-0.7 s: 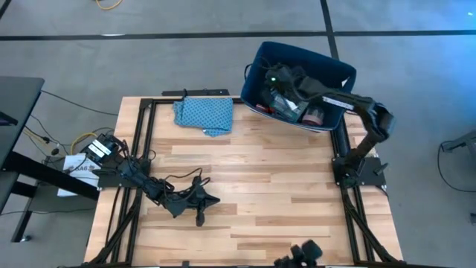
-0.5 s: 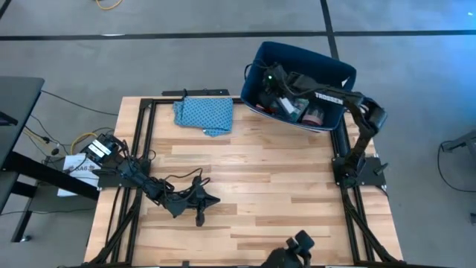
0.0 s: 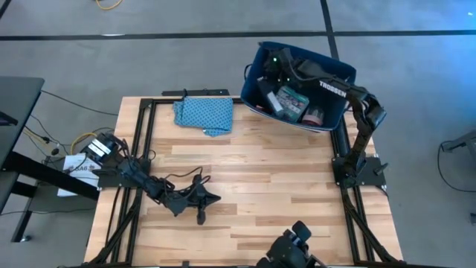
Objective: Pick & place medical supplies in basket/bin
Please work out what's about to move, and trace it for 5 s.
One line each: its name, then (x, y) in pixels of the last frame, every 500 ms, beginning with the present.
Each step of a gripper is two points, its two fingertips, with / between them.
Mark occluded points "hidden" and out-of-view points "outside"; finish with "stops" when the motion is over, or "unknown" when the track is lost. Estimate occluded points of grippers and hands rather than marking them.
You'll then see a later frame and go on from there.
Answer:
robot's left gripper: (221, 198)/(221, 198) (222, 194)/(222, 194) (202, 158)/(202, 158) (177, 150)/(177, 150) (178, 161)/(178, 161) (179, 168)/(179, 168) (184, 153)/(184, 153) (187, 151)/(187, 151) (189, 151)/(189, 151) (187, 147)/(187, 147) (185, 153)/(185, 153)
robot's right gripper: (264, 83)/(271, 78) (267, 81)/(274, 75) (285, 103)/(288, 95) (300, 158)/(299, 150) (303, 164)/(302, 157) (300, 168)/(299, 160) stops

